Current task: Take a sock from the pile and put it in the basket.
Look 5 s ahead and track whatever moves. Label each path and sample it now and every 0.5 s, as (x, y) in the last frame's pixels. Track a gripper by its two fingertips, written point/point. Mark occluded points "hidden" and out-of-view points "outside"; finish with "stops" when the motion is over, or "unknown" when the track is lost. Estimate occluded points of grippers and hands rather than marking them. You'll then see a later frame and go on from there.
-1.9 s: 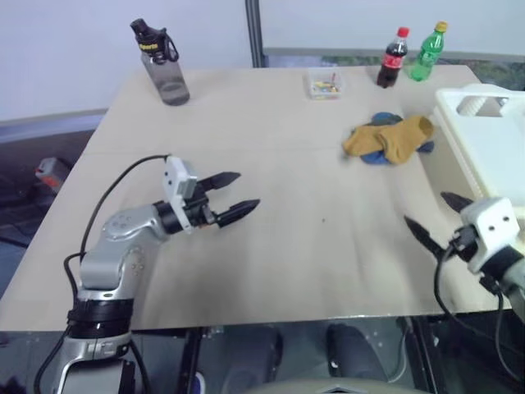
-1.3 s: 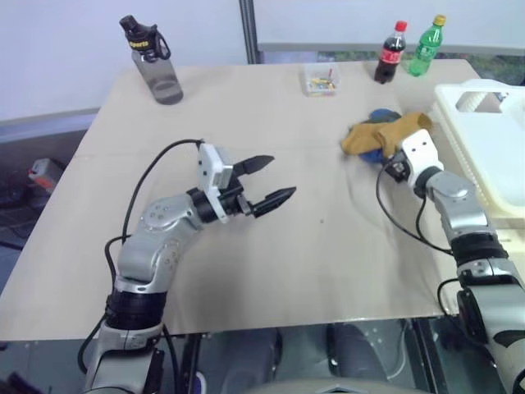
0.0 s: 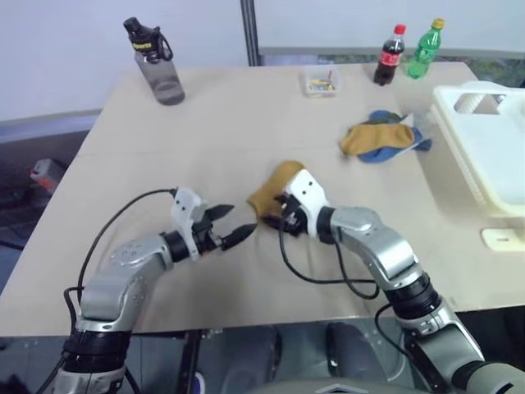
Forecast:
mustard yellow sock: (278, 190) (289, 191) (297, 192) (301, 192) (303, 191) (297, 194) (284, 201) (271, 208) (253, 197) (247, 203) (283, 223)
left gripper: (235, 206)/(258, 224) (260, 202)/(276, 210) (268, 209)/(272, 212) (280, 214)/(282, 217) (295, 218)/(298, 221) (285, 217)/(291, 220) (261, 217)/(272, 222) (237, 217)/(253, 224) (226, 201)/(230, 204) (246, 198)/(248, 202) (289, 215)/(293, 221)
right gripper: (260, 218)/(274, 198) (301, 212)/(316, 192) (326, 227)/(340, 204) (335, 232)/(349, 208) (341, 233)/(356, 209) (340, 232)/(356, 209) (337, 231)/(352, 208) (334, 230)/(348, 207) (335, 229)/(349, 206) (341, 229)/(358, 207) (338, 231)/(355, 210)

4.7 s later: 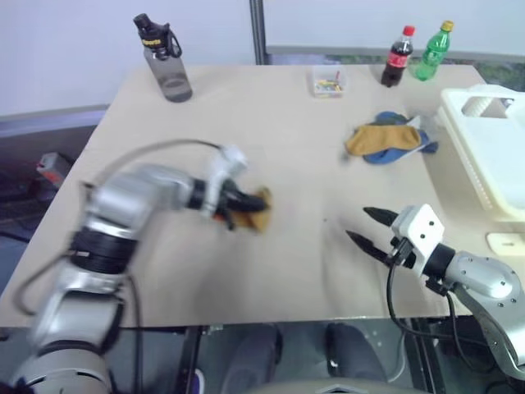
mustard yellow sock: (249, 210) (286, 221) (295, 219) (304, 224) (308, 239) (309, 240) (309, 240) (309, 240) (308, 240) (306, 240) (296, 238)
mustard yellow sock: (381, 139) (380, 138) (379, 138) (377, 138) (376, 138) (378, 138) (380, 139) (380, 138) (380, 138) (376, 135) (363, 132)
left gripper: (265, 202)/(267, 206) (281, 207)/(287, 215) (267, 194)/(275, 204) (273, 214)/(276, 217) (271, 227)/(281, 236) (248, 196)/(268, 204) (226, 164)/(255, 171) (238, 148)/(270, 155) (294, 140)/(322, 147) (336, 141)/(358, 154) (277, 158)/(297, 175)
right gripper: (345, 230)/(363, 209) (331, 231)/(347, 211) (319, 230)/(332, 215) (336, 228)/(340, 225) (339, 242)/(348, 230) (346, 216)/(366, 201) (353, 189)/(384, 172) (361, 177)/(398, 160) (372, 170)/(414, 155) (377, 161)/(418, 144) (360, 151)/(395, 133)

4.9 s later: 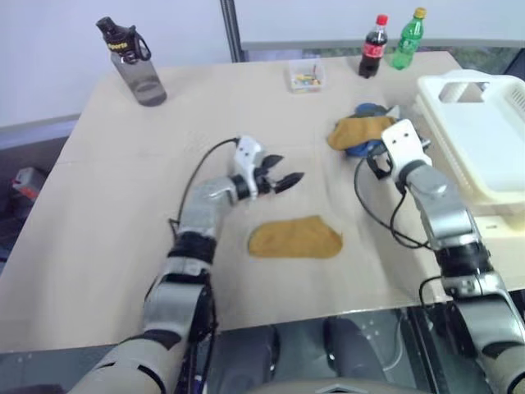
left gripper: (285, 157)/(304, 173) (244, 164)/(270, 182) (237, 173)/(264, 195) (229, 180)/(255, 201) (222, 185)/(249, 206) (221, 182)/(248, 203) (218, 184)/(245, 204) (222, 180)/(249, 200) (228, 177)/(254, 197) stops
right gripper: (367, 152)/(404, 133) (329, 147)/(359, 131) (331, 144)/(345, 135) (330, 143)/(340, 137) (331, 142)/(337, 138) (330, 143)/(348, 134) (333, 142)/(349, 134) (351, 139)/(365, 131) (374, 135)/(385, 126) stops

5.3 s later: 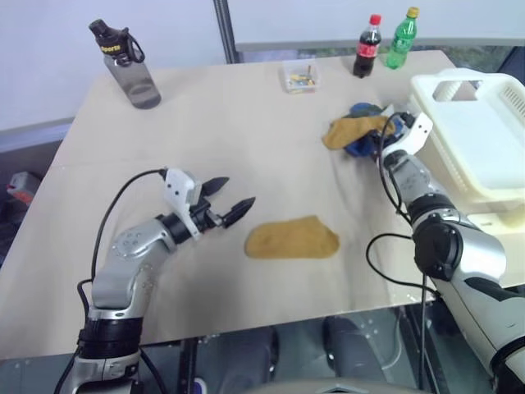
left gripper: (230, 177)/(256, 197) (230, 179)/(255, 198) (228, 180)/(254, 199) (227, 181)/(253, 199) (227, 182)/(253, 201) (226, 183)/(252, 202) (225, 184)/(251, 204) (223, 186)/(249, 205) (227, 183)/(254, 202) stops
right gripper: (372, 135)/(382, 130) (369, 130)/(377, 128) (370, 127)/(376, 125) (358, 128)/(368, 129) (357, 131)/(369, 130) (359, 134)/(373, 130) (361, 138)/(377, 130) (368, 137)/(379, 129) (377, 129)/(383, 125) (377, 132)/(383, 129) (374, 130)/(379, 128)

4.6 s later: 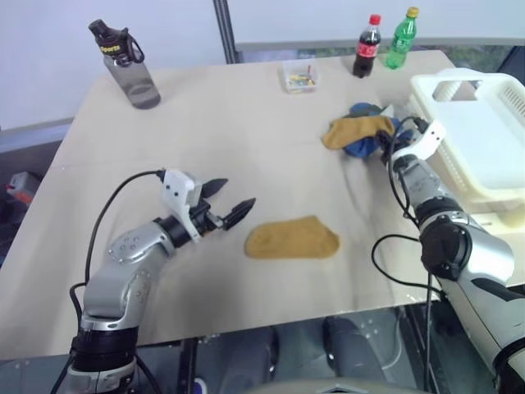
mustard yellow sock: (358, 130) (358, 130) (357, 131) (356, 131) (355, 131) (354, 131) (354, 131) (344, 135) (320, 157) (334, 158) (312, 161)
left gripper: (229, 179)/(256, 198) (225, 178)/(253, 197) (224, 176)/(251, 195) (229, 174)/(255, 195) (227, 177)/(253, 198) (226, 178)/(252, 199) (220, 177)/(247, 197) (228, 175)/(255, 194) (239, 173)/(263, 193) (275, 158)/(298, 176) (271, 166)/(283, 176)
right gripper: (377, 133)/(382, 130) (371, 131)/(377, 128) (358, 133)/(364, 131) (345, 139)/(351, 136) (341, 141)/(347, 139) (349, 138)/(354, 135) (353, 138)/(357, 135) (338, 135)/(343, 133) (304, 181)/(309, 180) (323, 189)/(338, 176) (340, 203)/(365, 180)

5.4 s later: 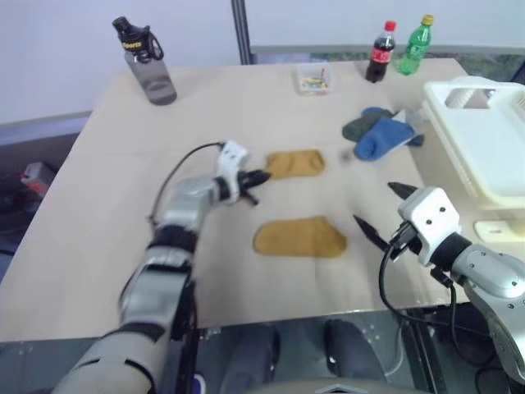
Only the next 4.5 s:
mustard yellow sock: (294, 164) (270, 181) (266, 186) (253, 184) (276, 195) (277, 194) (281, 191) (295, 214) (305, 231) (310, 232)
left gripper: (268, 172)/(272, 176) (239, 188)/(244, 192) (238, 192)/(240, 195) (259, 180)/(261, 183) (302, 195)/(304, 197) (265, 192)/(268, 195) (253, 187)/(256, 190) (263, 206)/(265, 209) (265, 223)/(268, 228) (259, 226)/(264, 234)
right gripper: (353, 215)/(387, 183) (334, 224)/(363, 189) (322, 227)/(348, 190) (327, 222)/(353, 187) (333, 217)/(363, 184) (304, 205)/(326, 185) (305, 192)/(315, 184) (322, 211)/(328, 208) (337, 228)/(343, 224) (353, 228)/(357, 223)

